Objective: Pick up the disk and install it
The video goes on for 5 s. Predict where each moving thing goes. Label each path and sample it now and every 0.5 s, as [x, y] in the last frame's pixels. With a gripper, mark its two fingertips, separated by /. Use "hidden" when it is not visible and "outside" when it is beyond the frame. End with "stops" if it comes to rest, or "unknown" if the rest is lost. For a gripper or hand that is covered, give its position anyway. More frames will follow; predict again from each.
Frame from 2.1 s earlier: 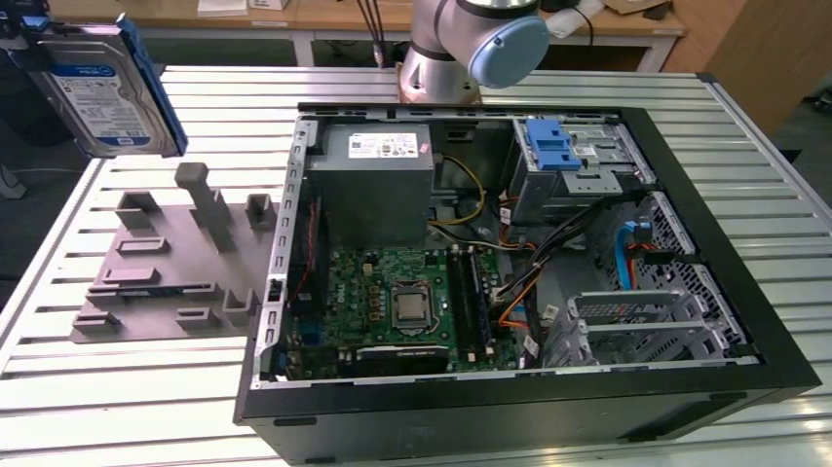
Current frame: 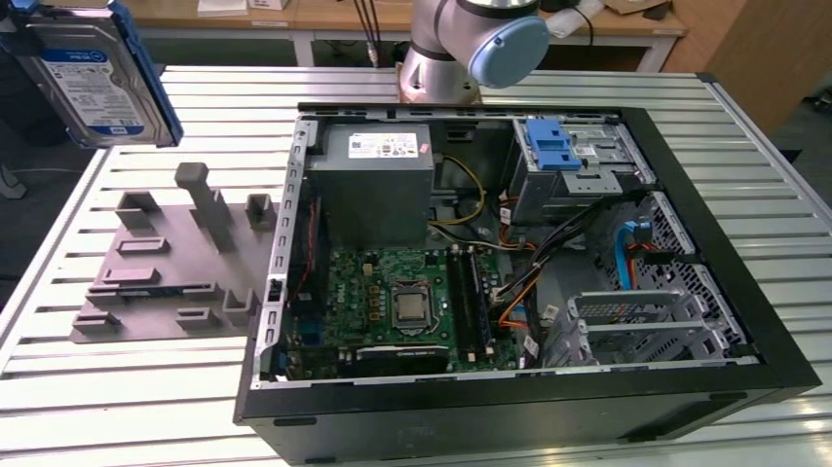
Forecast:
hard disk in blue caddy: [99, 78] [98, 76] [97, 74] [96, 73] [95, 71] [94, 69] [93, 67] [91, 63] [89, 60] [87, 56] [85, 53]
robot gripper: [30, 48]/[38, 36] [29, 46]/[36, 34] [27, 45]/[35, 32] [26, 43]/[34, 30] [24, 40]/[32, 27] [23, 38]/[31, 25] [21, 36]/[29, 23] [19, 31]/[27, 19] [16, 27]/[24, 15] [14, 23]/[22, 11] [12, 19]/[20, 8]

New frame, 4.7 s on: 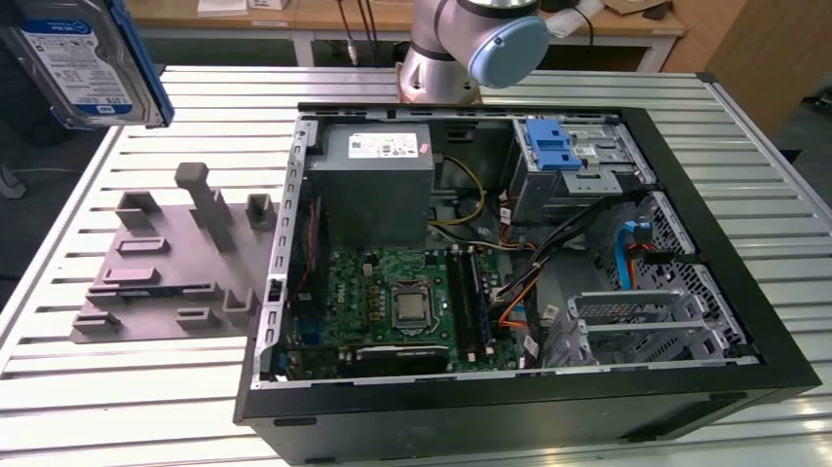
hard disk in blue caddy: [86, 54] [85, 53] [84, 51] [83, 49] [81, 45] [80, 41] [78, 37] [76, 34] [75, 31] stops

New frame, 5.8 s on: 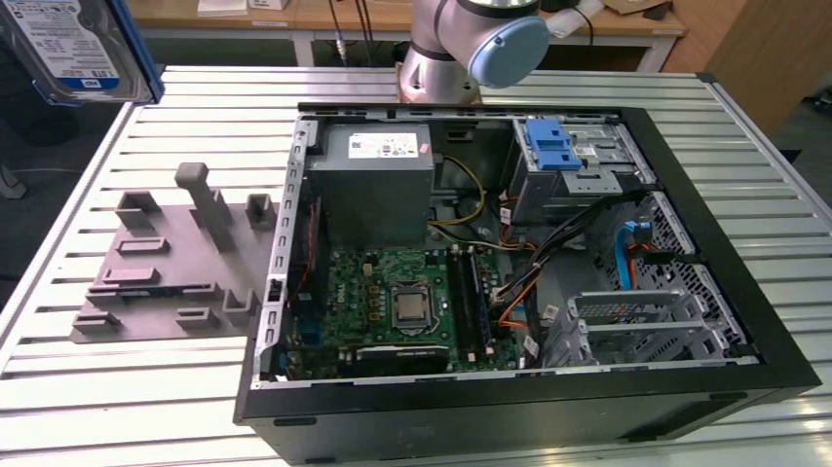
hard disk in blue caddy: [74, 27] [75, 27] [78, 27] [81, 27] [83, 27] [85, 27] [87, 27] [90, 27] [93, 27] stops

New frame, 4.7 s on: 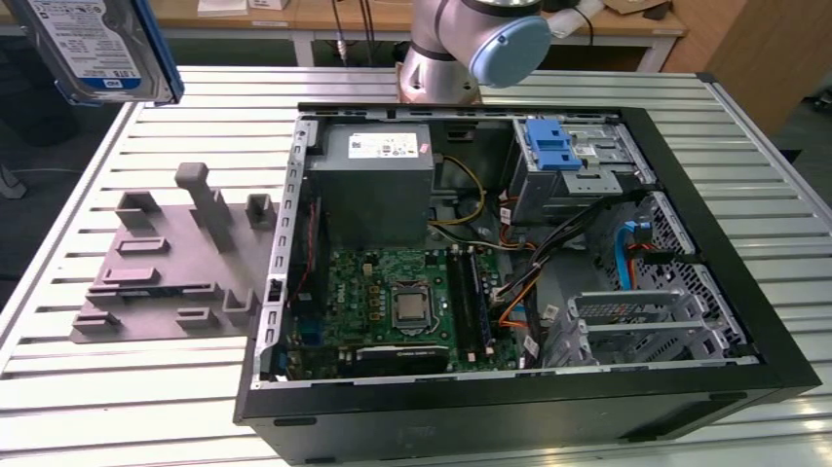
hard disk in blue caddy: [96, 27] [99, 27] [101, 27] [104, 27] [106, 27] [108, 27] [111, 27] [113, 27] [116, 27] stops

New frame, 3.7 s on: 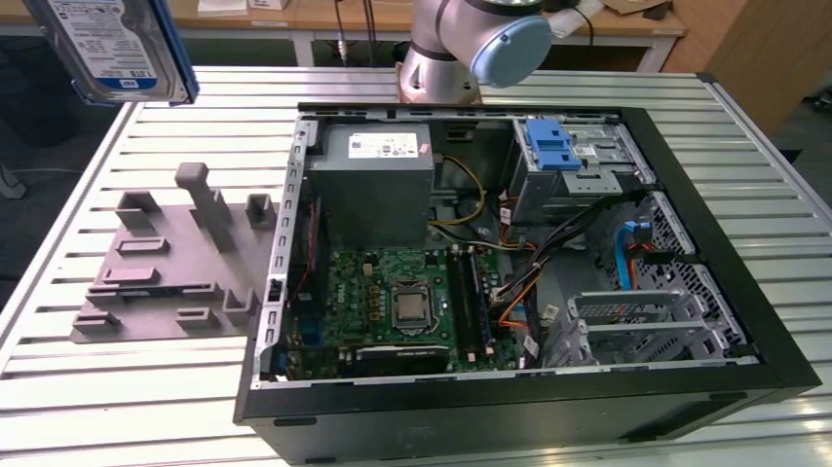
hard disk in blue caddy: [114, 27] [117, 27] [119, 27] [121, 27] [124, 27] [126, 27] [129, 27] [131, 27] [133, 27] stops

